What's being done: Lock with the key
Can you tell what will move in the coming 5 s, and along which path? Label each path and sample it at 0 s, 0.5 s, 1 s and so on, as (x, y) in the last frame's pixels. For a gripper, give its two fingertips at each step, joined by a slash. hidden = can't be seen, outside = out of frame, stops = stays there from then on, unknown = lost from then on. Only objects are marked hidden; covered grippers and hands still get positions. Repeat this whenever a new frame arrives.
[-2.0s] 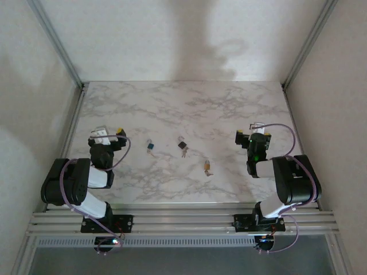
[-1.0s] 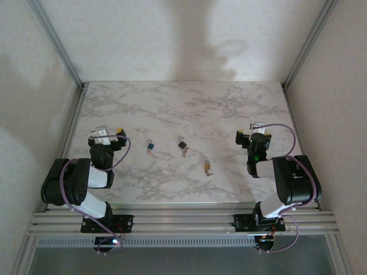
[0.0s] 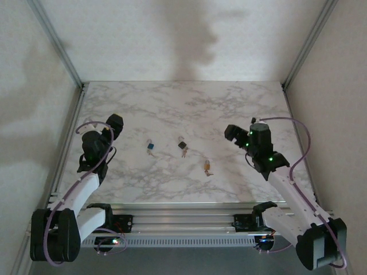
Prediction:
brass padlock: (207, 165) hidden hidden hidden hidden hidden hidden hidden hidden hidden (195, 166)
robot's left gripper: (108, 128)/(117, 116) (104, 139)/(117, 125) (110, 140)/(125, 127) (109, 140)/(125, 127) (110, 142)/(126, 129) (110, 142)/(126, 130) (110, 143)/(126, 130) (111, 143)/(127, 130) (116, 144)/(132, 131) (133, 147)/(149, 136) (152, 150)/(167, 139)
robot's right gripper: (230, 129)/(247, 137) (214, 158)/(230, 161) (207, 169)/(220, 170) (203, 168)/(213, 168) (203, 168)/(211, 169) (204, 169)/(210, 169) (205, 169)/(209, 169) (205, 168)/(209, 169) (203, 170)/(208, 170) (198, 170)/(202, 170) (194, 170)/(199, 169)

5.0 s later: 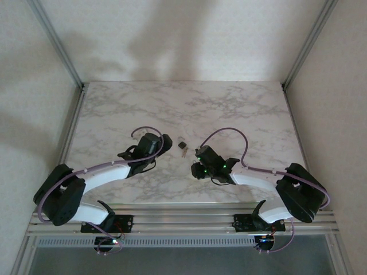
brass padlock: (195, 166) (193, 166) (192, 167) (191, 166) (191, 166) (191, 167) (190, 166) (190, 166) (190, 166) (186, 166) (186, 164)
robot's left gripper: (152, 149)/(167, 139) (165, 151)/(178, 142) (174, 154)/(184, 148) (182, 158)/(189, 154) (187, 157)/(191, 155) (188, 158)/(192, 156) (191, 157)/(193, 156) (192, 157)/(192, 157) (192, 158)/(192, 158) (188, 156)/(188, 156) (188, 155)/(188, 155)

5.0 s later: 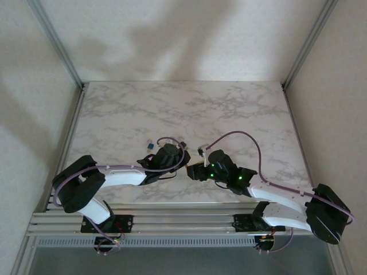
brass padlock: (186, 164) (186, 164) (186, 165) (186, 165) (186, 165) (188, 165) (185, 168) (179, 169) (177, 168) stops
robot's left gripper: (188, 155)/(188, 155) (189, 155)/(189, 154) (190, 156)/(190, 156) (190, 156)/(190, 156) (189, 153)/(189, 153) (179, 149)/(187, 145) (172, 150)/(180, 146) (181, 152)/(184, 151) (180, 152)/(183, 152) (179, 153)/(181, 154) (177, 156)/(180, 157)
robot's right gripper: (187, 168)/(195, 165) (185, 171)/(192, 168) (186, 169)/(191, 167) (187, 169)/(188, 168) (187, 166)/(187, 166) (190, 168)/(190, 168) (186, 171)/(186, 171) (180, 171)/(180, 171) (180, 169)/(180, 169) stops

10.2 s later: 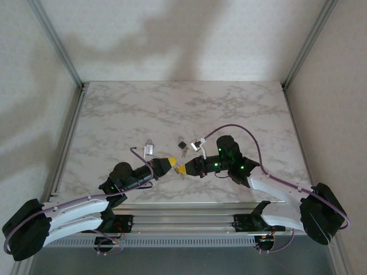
robot's right gripper: (180, 170)/(180, 170) (179, 169)/(179, 169) (178, 168)/(178, 168) (177, 167)/(177, 167) (177, 165)/(177, 165) (176, 163)/(176, 163) (176, 161)/(176, 161) (176, 161)/(176, 161) (176, 161)/(176, 161) (177, 164)/(177, 164) (177, 165)/(177, 165)

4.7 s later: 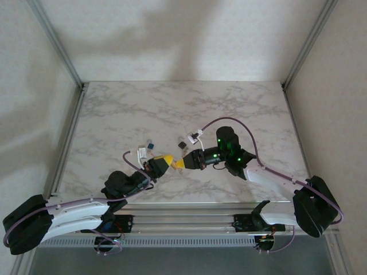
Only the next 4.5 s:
brass padlock: (173, 164) (172, 163) (171, 162) (168, 160) (169, 157) stops
silver keys on ring: (179, 171) (178, 170) (177, 170) (175, 166) (175, 163) stops
robot's left gripper: (172, 157)/(172, 157) (169, 156)/(169, 156) (167, 155)/(167, 155) (163, 152)/(163, 152) (164, 149)/(164, 149) stops
robot's right gripper: (177, 164)/(177, 164) (176, 164)/(176, 164) (175, 161)/(176, 160) (179, 154)/(182, 153) (182, 153)/(184, 152) (180, 154)/(182, 154) (177, 158)/(178, 157) (175, 160)/(176, 160) stops

